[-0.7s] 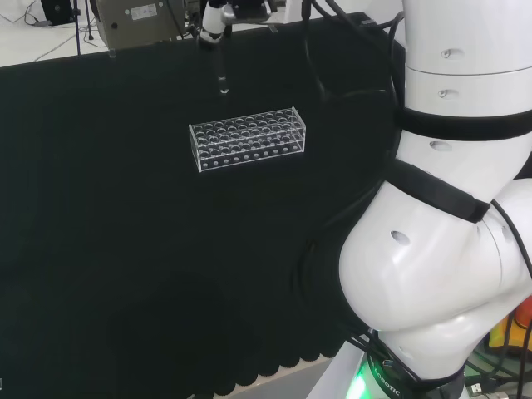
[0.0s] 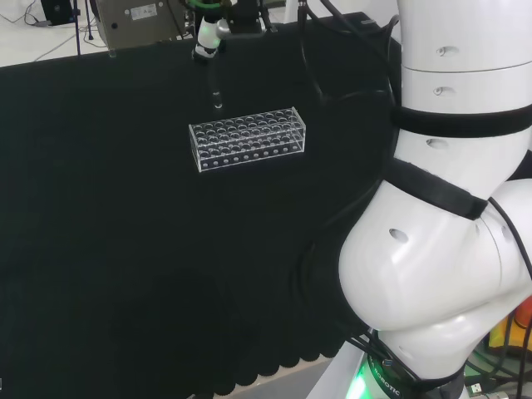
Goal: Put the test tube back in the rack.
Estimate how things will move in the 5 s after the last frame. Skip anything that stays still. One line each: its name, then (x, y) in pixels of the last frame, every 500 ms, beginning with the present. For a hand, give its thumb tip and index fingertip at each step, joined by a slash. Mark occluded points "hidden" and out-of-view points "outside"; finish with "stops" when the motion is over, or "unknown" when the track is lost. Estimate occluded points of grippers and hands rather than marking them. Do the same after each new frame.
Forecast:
clear glass test tube: (214, 81) (212, 90) (210, 99) (208, 105) (208, 109) (208, 111) (210, 112) (213, 114) (214, 119) (215, 123) (212, 125)
white and black robot hand: (200, 62)/(216, 57) (199, 72)/(214, 66) (198, 82)/(213, 76) (197, 88)/(212, 82) (196, 91)/(211, 85) (197, 93)/(212, 86) (200, 94)/(214, 87) (205, 96)/(219, 90) (208, 102)/(221, 96) (208, 107)/(222, 100) (203, 110)/(217, 103)

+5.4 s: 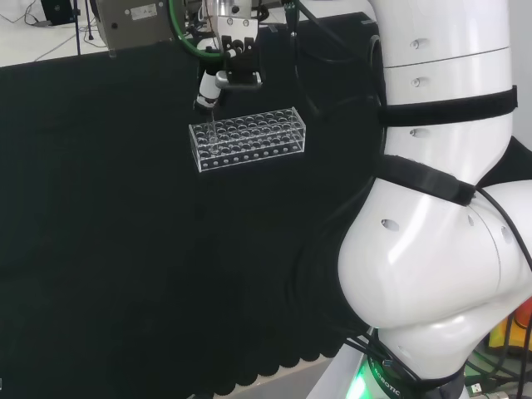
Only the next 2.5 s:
clear glass test tube: (211, 126) (212, 132) (211, 137) stops
white and black robot hand: (201, 112)/(215, 105) (202, 119)/(216, 112) (201, 128)/(216, 119) (198, 126)/(211, 114) (192, 111)/(196, 94) (183, 77)/(179, 61)

